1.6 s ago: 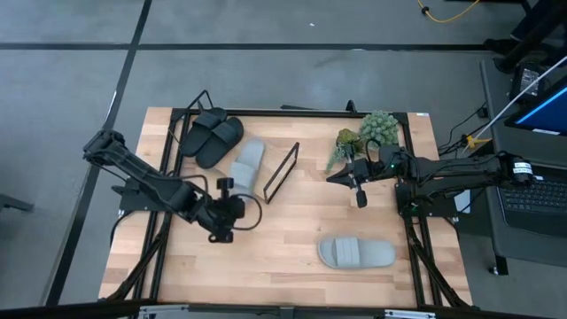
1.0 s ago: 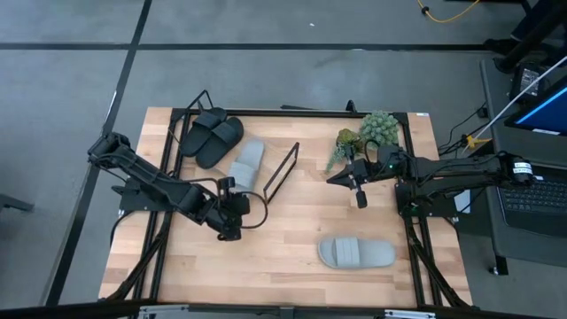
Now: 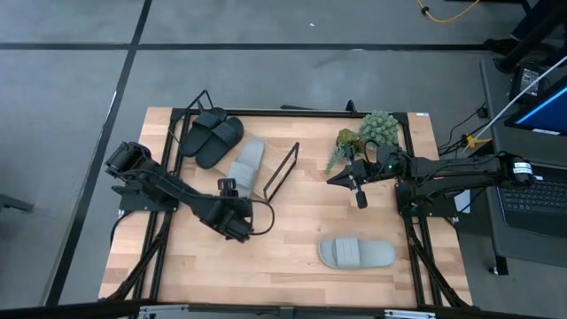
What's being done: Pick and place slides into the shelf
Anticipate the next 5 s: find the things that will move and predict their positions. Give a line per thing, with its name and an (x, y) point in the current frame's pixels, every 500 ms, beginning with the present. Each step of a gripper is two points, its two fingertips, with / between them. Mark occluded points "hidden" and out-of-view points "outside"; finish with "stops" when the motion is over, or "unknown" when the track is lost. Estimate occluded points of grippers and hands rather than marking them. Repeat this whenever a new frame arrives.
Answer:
light gray slide: (245, 168) (245, 168) (245, 168) (245, 168) (245, 167) (245, 166) (244, 165) (240, 159) (239, 156) (240, 154) (243, 158)
robot's left gripper: (238, 197)/(238, 205) (237, 196)/(238, 205) (236, 196)/(237, 205) (236, 197)/(237, 205) (236, 195)/(236, 204) (237, 198)/(237, 199) (235, 196)/(235, 197) (232, 184)/(232, 185) (228, 177)/(228, 178) (230, 177)/(230, 178) (236, 179)/(236, 180)

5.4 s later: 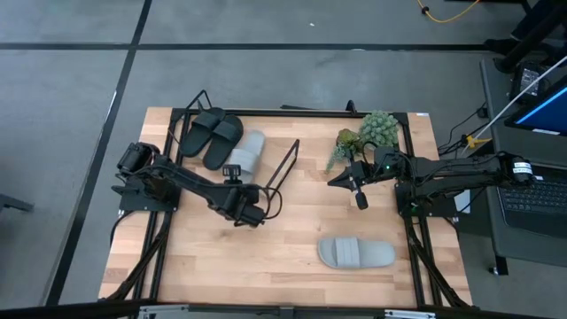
robot's left gripper: (237, 184)/(237, 185) (228, 185)/(228, 185) (226, 186)/(226, 187) (224, 187)/(224, 188) (223, 187)/(223, 191) (219, 183)/(219, 189) (216, 181)/(216, 188) (215, 178)/(215, 184) (216, 178)/(216, 185) (216, 176)/(216, 183) (221, 177)/(221, 184)

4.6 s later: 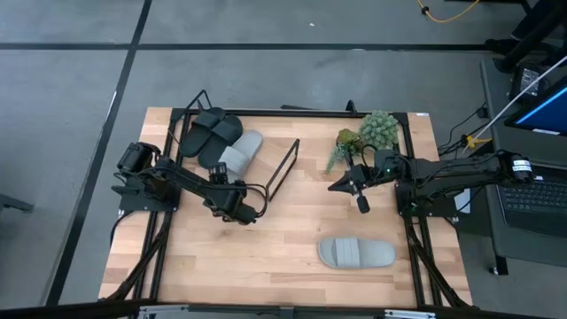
robot's left gripper: (219, 177)/(219, 184) (221, 178)/(222, 184) (221, 176)/(222, 185) (219, 174)/(219, 185) (234, 178)/(235, 190) (249, 184)/(251, 196) (246, 181)/(248, 191) (250, 187)/(251, 191) (239, 188)/(239, 188) (240, 187)/(240, 187) (255, 182)/(255, 182)

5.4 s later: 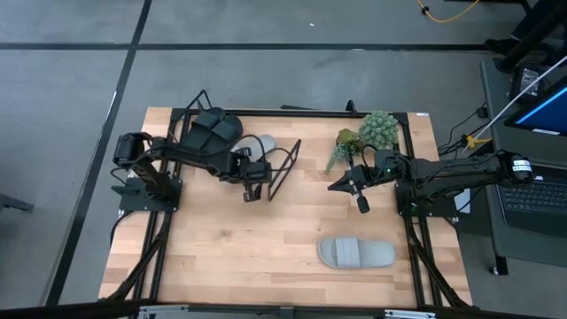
robot's left gripper: (256, 176)/(256, 176) (255, 167)/(255, 167) (254, 165)/(254, 165) (254, 165)/(254, 165) (259, 158)/(259, 158) (274, 161)/(274, 161) (287, 201)/(287, 201) (270, 209)/(270, 209) (263, 215)/(263, 215) stops
robot's right gripper: (328, 189)/(328, 189) (328, 189)/(328, 189) (328, 189)/(328, 189) (328, 189)/(328, 189) (328, 189)/(328, 189) (328, 189)/(328, 189) (336, 185)/(336, 184) (355, 211)/(355, 211) (362, 236)/(363, 236) (359, 241)/(362, 237) (352, 250)/(358, 244)

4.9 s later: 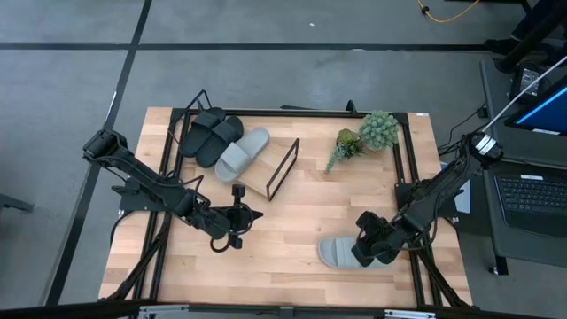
light gray slide: (356, 253) (355, 252) (353, 252) (345, 244) (338, 234) (332, 223) (325, 215) (319, 211) stops
robot's left gripper: (263, 214)/(263, 214) (263, 214)/(263, 214) (263, 214)/(263, 214) (263, 214)/(263, 214) (263, 214)/(263, 214) (264, 205)/(264, 207) (267, 200)/(266, 206) (272, 214)/(270, 217) (274, 214)/(272, 215) (275, 214)/(273, 214) (278, 207)/(275, 208)
robot's right gripper: (353, 249)/(360, 242) (352, 251)/(358, 245) (353, 247)/(353, 247) (347, 247)/(347, 247) (337, 237)/(337, 236) (331, 226)/(331, 226) (325, 220)/(325, 220) (319, 211)/(319, 211) stops

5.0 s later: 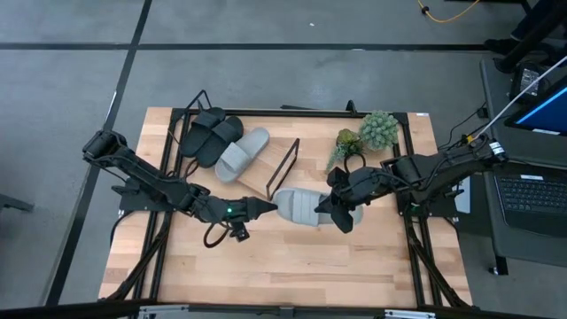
light gray slide: (316, 207) (316, 210) (317, 211) (317, 211) (318, 211) (316, 206) (311, 194) (306, 180) (301, 156) (291, 132) (277, 135)
robot's left gripper: (278, 207)/(275, 208) (276, 207)/(274, 207) (276, 210)/(273, 210) (278, 208)/(276, 208) (278, 207)/(278, 208) (278, 203)/(278, 203) (275, 200)/(275, 201) (269, 189)/(269, 189) (266, 173)/(266, 173) (262, 156)/(262, 156) (253, 156)/(253, 156)
robot's right gripper: (317, 210)/(317, 210) (317, 212)/(317, 211) (316, 212)/(316, 212) (316, 212)/(316, 212) (315, 212)/(315, 212) (316, 213)/(316, 211) (318, 214)/(319, 207) (328, 217)/(330, 209) (330, 215)/(330, 215) (326, 222)/(326, 222) (321, 226)/(321, 226)

